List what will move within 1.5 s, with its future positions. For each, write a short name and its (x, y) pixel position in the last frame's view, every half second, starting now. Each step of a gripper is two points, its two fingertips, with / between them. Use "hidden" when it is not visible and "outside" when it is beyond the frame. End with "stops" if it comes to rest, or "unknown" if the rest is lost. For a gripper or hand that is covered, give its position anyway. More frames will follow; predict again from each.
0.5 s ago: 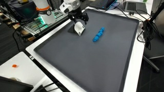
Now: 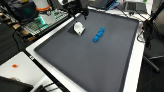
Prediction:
gripper: (75, 19)/(85, 19) (75, 9)/(87, 8) (78, 3)/(90, 1) (81, 1)/outside

